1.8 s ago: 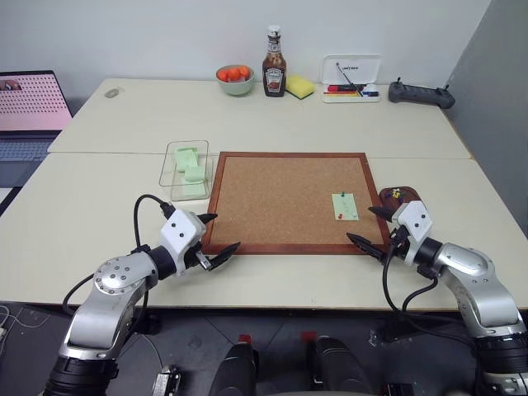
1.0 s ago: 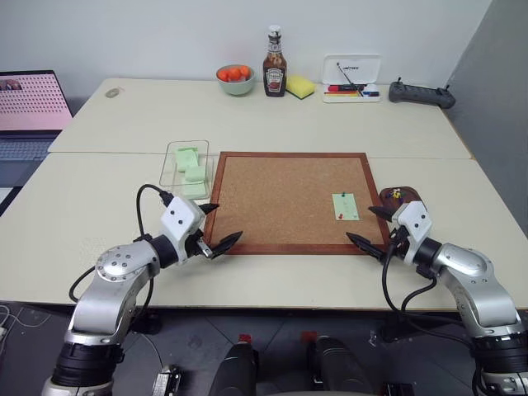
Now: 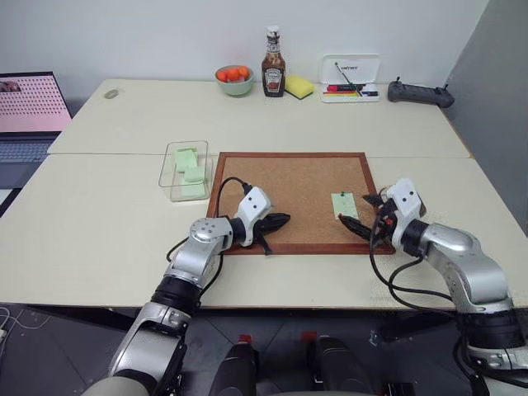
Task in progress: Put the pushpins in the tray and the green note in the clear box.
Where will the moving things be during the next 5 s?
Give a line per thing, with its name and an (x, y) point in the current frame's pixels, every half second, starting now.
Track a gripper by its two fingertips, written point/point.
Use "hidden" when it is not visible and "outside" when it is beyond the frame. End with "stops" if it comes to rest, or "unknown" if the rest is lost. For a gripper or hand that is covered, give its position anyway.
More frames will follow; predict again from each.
green pushpin: (342, 195) (342, 195) (342, 195) (342, 194) (347, 184) (373, 182) hidden (399, 199) hidden hidden hidden
right gripper: (361, 196)/(338, 216) (355, 179)/(331, 196) (346, 190)/(337, 196) (343, 190)/(338, 193) (346, 182)/(344, 184) (373, 180)/(370, 182) (403, 200)/(396, 204) (411, 194)/(390, 203) (382, 200)/(365, 210) (357, 207)/(348, 215) (352, 212)/(349, 216)

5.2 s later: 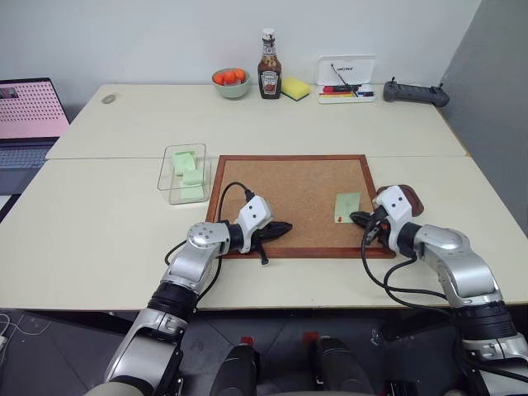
green paper note: (346, 208) (345, 209) (344, 208) (344, 208) (344, 208) (344, 208) (344, 208) (342, 201) (336, 191) (330, 188) (326, 187)
white pushpin: (352, 217) (363, 195) (402, 197) (401, 198) hidden hidden (401, 198) (401, 198) hidden hidden (402, 197)
red pushpin: (340, 219) (340, 219) (340, 219) (340, 219) (340, 219) (340, 219) (340, 219) (337, 213) (334, 203) (331, 202) (330, 201)
left gripper: (292, 224)/(292, 227) (292, 224)/(292, 227) (292, 224)/(292, 227) (292, 224)/(292, 227) (292, 224)/(293, 227) (292, 224)/(292, 227) (292, 224)/(292, 227) (292, 225)/(292, 228) (292, 220)/(295, 225) (293, 205)/(303, 217) (304, 183)/(323, 197)
right gripper: (351, 214)/(349, 216) (363, 193)/(361, 195) (403, 196)/(399, 199) (408, 192)/(398, 199) (406, 178)/(381, 197) (354, 208)/(337, 226) (343, 213)/(334, 222) (336, 211)/(334, 213) (332, 201)/(331, 203) stops

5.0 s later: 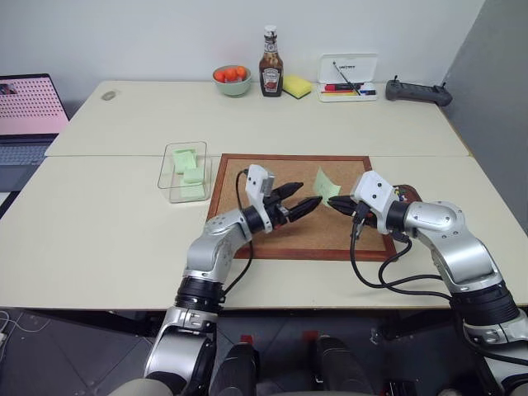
green paper note: (326, 187) (325, 186) (325, 186) (323, 186) (323, 186) (324, 188) (320, 190) (313, 193) (311, 193) (276, 161) (210, 150)
red pushpin: (330, 201) (330, 201) (330, 201) (329, 200) (329, 192) (336, 184) (359, 185) (404, 202) (403, 203) hidden hidden
left gripper: (304, 183)/(323, 197) (316, 184)/(335, 194) (327, 189)/(334, 193) (327, 188)/(331, 191) (327, 188)/(329, 190) (326, 187)/(327, 188) (321, 187)/(323, 189) (314, 191)/(316, 192) (313, 190)/(314, 191) (277, 158)/(279, 160) (208, 148)/(210, 149)
right gripper: (328, 200)/(327, 202) (328, 200)/(327, 202) (328, 200)/(327, 202) (327, 198)/(326, 200) (327, 190)/(326, 191) (335, 181)/(333, 184) (359, 183)/(357, 185) (405, 200)/(403, 203) (410, 198)/(398, 205) (400, 160)/(375, 186) (329, 167)/(310, 197)

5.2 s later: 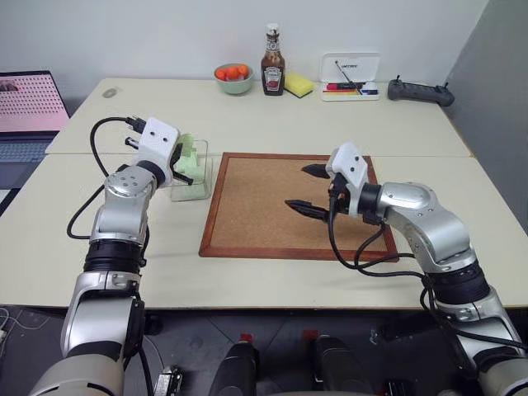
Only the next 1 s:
green paper note: (184, 146) (177, 157) (171, 167)
left gripper: (181, 144)/(182, 145) (199, 155)/(208, 162) (226, 167)/(243, 180)
right gripper: (301, 169)/(285, 201) (314, 174)/(295, 202) (335, 180)/(312, 205)

